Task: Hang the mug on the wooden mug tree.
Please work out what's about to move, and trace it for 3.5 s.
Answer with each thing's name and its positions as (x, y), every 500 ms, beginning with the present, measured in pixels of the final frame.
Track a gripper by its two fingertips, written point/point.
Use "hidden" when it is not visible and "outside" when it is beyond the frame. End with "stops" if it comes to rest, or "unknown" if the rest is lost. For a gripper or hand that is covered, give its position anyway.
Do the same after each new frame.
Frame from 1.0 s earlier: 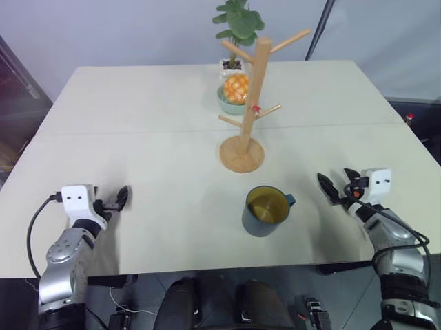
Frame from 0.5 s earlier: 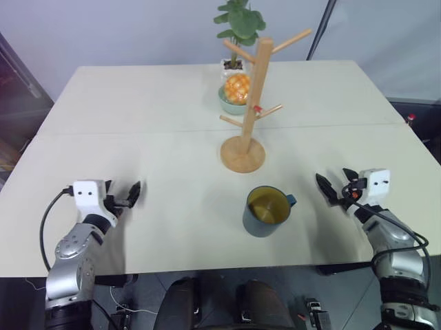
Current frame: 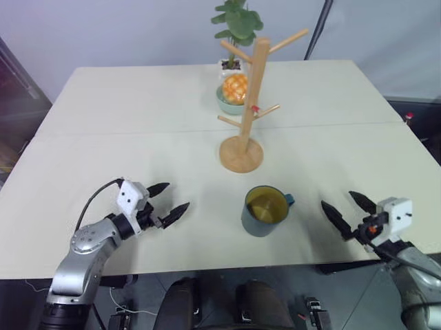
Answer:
blue mug with yellow interior: (266, 211) (266, 211) (263, 210) (260, 207) (261, 194) (258, 167) (254, 149) (249, 130)
left gripper: (170, 183)/(189, 202) (192, 196)/(205, 226) (193, 200)/(205, 232) (193, 198)/(205, 230) (191, 194)/(204, 225) (187, 182)/(202, 211) (185, 166)/(202, 195) (183, 149)/(203, 179)
right gripper: (321, 200)/(349, 191) (285, 220)/(310, 204) (280, 215)/(302, 194) (279, 205)/(285, 196) (282, 186)/(284, 181) (281, 153)/(284, 149) (276, 131)/(279, 127) (271, 109)/(274, 105)

